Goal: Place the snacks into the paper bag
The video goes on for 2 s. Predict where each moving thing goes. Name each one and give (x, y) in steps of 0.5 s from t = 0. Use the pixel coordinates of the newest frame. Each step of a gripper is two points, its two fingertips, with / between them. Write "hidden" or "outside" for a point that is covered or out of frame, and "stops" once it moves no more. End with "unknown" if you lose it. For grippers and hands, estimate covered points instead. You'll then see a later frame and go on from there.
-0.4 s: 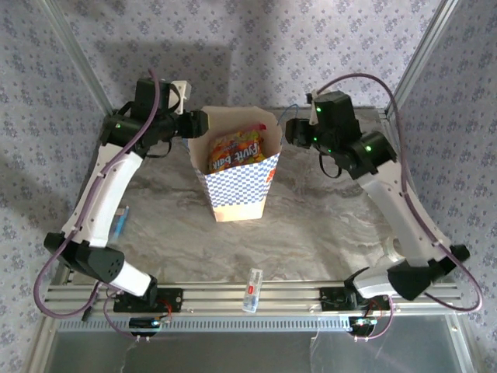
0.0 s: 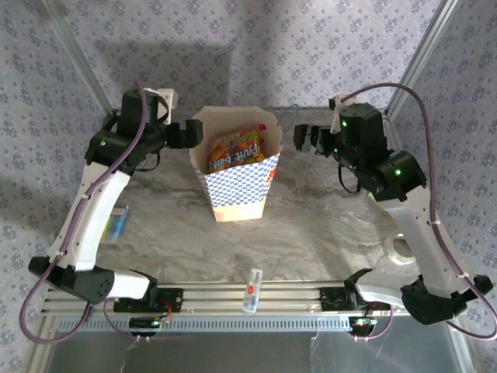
robot's left gripper: (165, 127)/(197, 128) (123, 154)/(160, 153) (126, 187)/(157, 182) (134, 188)/(161, 183) (139, 183)/(165, 179)
robot's right gripper: (301, 129)/(335, 130) (326, 148)/(360, 150) (339, 175)/(368, 182) (341, 178)/(368, 184) (336, 181)/(363, 184)

